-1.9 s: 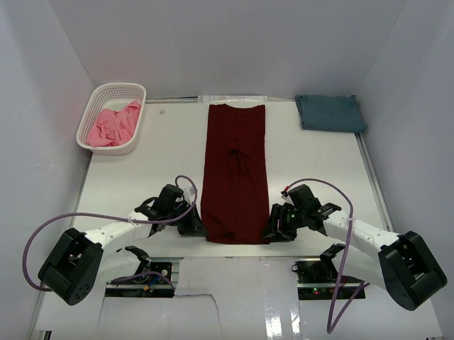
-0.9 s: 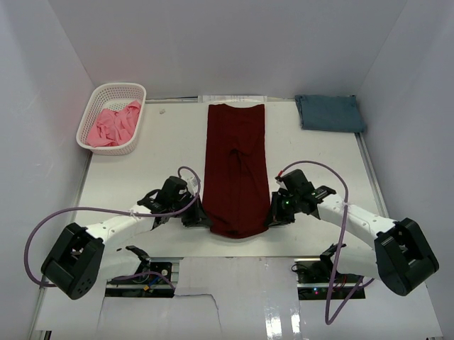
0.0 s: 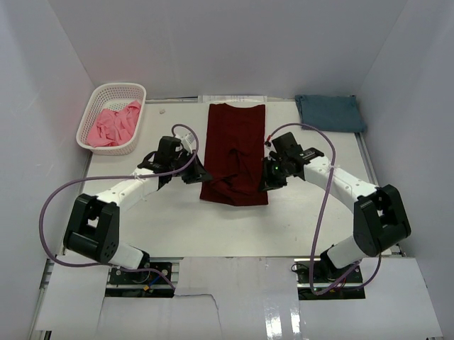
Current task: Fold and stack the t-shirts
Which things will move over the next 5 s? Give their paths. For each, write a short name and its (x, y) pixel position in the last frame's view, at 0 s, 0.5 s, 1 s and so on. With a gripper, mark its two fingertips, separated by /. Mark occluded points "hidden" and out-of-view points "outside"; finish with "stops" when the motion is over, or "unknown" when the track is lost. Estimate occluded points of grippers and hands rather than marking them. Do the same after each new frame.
dark red t-shirt: (235, 157) (235, 151) (235, 147) stops
robot's left gripper: (212, 178)/(212, 178) (212, 158)/(212, 158) (213, 140)/(213, 140) (212, 134)/(212, 134) (212, 137)/(212, 137) (213, 138)/(216, 137) (203, 125)/(212, 118) (207, 144)/(216, 139) (217, 158)/(226, 155) stops
robot's right gripper: (259, 190)/(259, 190) (258, 166)/(258, 166) (259, 151)/(259, 151) (257, 143)/(257, 143) (257, 147)/(257, 147) (254, 144)/(258, 144) (258, 129)/(263, 130) (248, 140)/(253, 141) (252, 134)/(258, 135) (257, 139)/(263, 139) (261, 139)/(261, 139)

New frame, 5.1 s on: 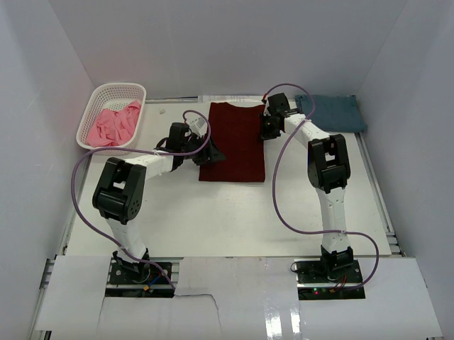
dark red t-shirt: (233, 144) (234, 144) (235, 144) (235, 144) (235, 144) (235, 144) (235, 144) (235, 144) (235, 144) (234, 145) (229, 163)
robot's left gripper: (216, 160)/(225, 158) (216, 162)/(225, 159) (214, 162)/(224, 159) (204, 151)/(217, 148) (193, 182)/(208, 178) (192, 182)/(205, 176) (195, 178)/(208, 172) (197, 177)/(208, 172) (200, 176)/(207, 173) (206, 176)/(206, 176) (206, 202)/(206, 202)
robot's right gripper: (261, 139)/(261, 139) (261, 139)/(261, 139) (262, 140)/(267, 140) (267, 140)/(274, 140) (265, 179)/(273, 181) (265, 174)/(273, 176) (259, 182)/(266, 184) (258, 181)/(260, 182) (258, 181)/(260, 181) (259, 178)/(259, 178) (264, 194)/(264, 194)

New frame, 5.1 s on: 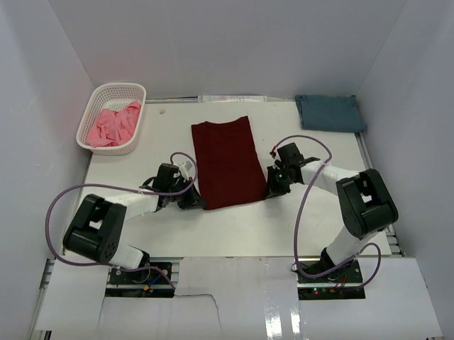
dark red t-shirt: (228, 165) (233, 183) (235, 185) (236, 184) (238, 185) (238, 176) (238, 168) (240, 167) (242, 163) (243, 156) (244, 153)
robot's left gripper: (206, 204)/(206, 204) (204, 223)/(204, 223) (205, 219)/(205, 219) (206, 211)/(206, 211) (205, 210)/(205, 210) (203, 188)/(203, 188) (206, 158)/(206, 158) (213, 146)/(213, 146) (217, 137)/(217, 137) stops
robot's right gripper: (265, 196)/(265, 196) (265, 221)/(265, 221) (265, 219)/(265, 219) (266, 217)/(266, 217) (267, 216)/(267, 216) (265, 195)/(265, 195) (268, 175)/(268, 175) (270, 163)/(270, 163) (271, 149)/(271, 149) (269, 139)/(269, 139) (270, 133)/(272, 134)

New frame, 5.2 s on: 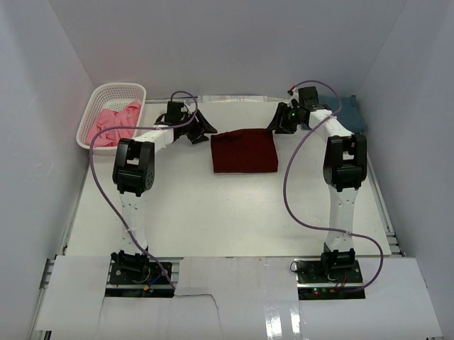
dark red t-shirt: (244, 152) (244, 152) (244, 152) (246, 154) (247, 155) (247, 156) (248, 157) stops
robot's left gripper: (209, 138)/(217, 131) (213, 124)/(222, 118) (239, 137)/(244, 133) (237, 138)/(243, 135) (229, 106)/(236, 104) (228, 145)/(237, 141) (225, 173)/(235, 170) (225, 173)/(237, 172) (225, 183)/(237, 182) stops
robot's right gripper: (268, 129)/(275, 132) (268, 122)/(268, 122) (245, 144)/(245, 144) (248, 161)/(248, 161) (249, 164)/(249, 164) (247, 151)/(252, 153) (260, 144)/(274, 145) (252, 157)/(267, 154) (255, 157)/(270, 154) (274, 154)/(289, 155) (266, 159)/(277, 161)

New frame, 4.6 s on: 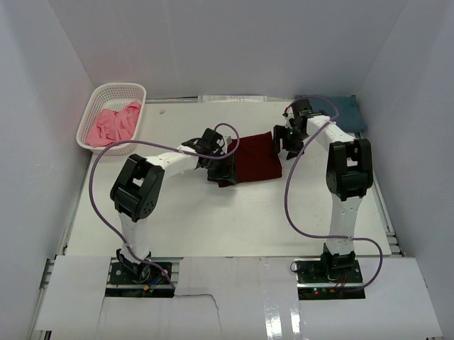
dark red t-shirt: (249, 159) (249, 159) (248, 159) (248, 154) (246, 145) (243, 152) (243, 153) (243, 153) (241, 153) (247, 139) (271, 124)
robot's left gripper: (224, 183)/(236, 182) (222, 184)/(235, 184) (222, 184)/(235, 184) (216, 186)/(230, 185) (210, 193)/(224, 192) (211, 194)/(225, 193) (212, 194)/(226, 193) (212, 195)/(226, 194) (212, 195)/(226, 194) (211, 197)/(225, 197) (210, 199)/(224, 199)
robot's right gripper: (272, 157)/(286, 158) (267, 160)/(275, 161) (269, 162)/(272, 163) (267, 153)/(268, 153) (269, 142)/(269, 142) (262, 156)/(270, 158) (267, 156)/(277, 157) (266, 157)/(275, 159) (266, 160)/(268, 160) (266, 142)/(266, 142) (297, 126)/(297, 126)

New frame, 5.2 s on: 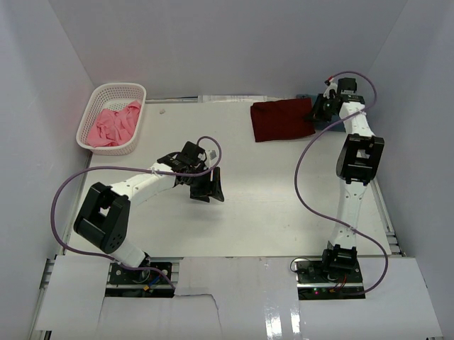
dark red t-shirt: (282, 120) (288, 115) (299, 112) (315, 111) (317, 112) (323, 112) (330, 112) (332, 114) (328, 115) stops
robot's left gripper: (210, 200)/(224, 199) (210, 202)/(224, 201) (211, 201)/(225, 200) (212, 201)/(226, 200) (212, 200)/(226, 199) (213, 201)/(226, 200) (213, 202)/(227, 201) (214, 201)/(227, 201) (214, 201)/(228, 200) (209, 194)/(229, 193) (192, 174)/(213, 174)
robot's right gripper: (305, 119)/(305, 120) (310, 107)/(311, 107) (320, 106)/(320, 106) (340, 113)/(340, 113) (343, 115)/(343, 115) (350, 110)/(350, 110) (358, 112)/(358, 112) (361, 113)/(364, 114) (352, 108)/(366, 109) (300, 125)/(315, 125) (288, 161)/(303, 161)

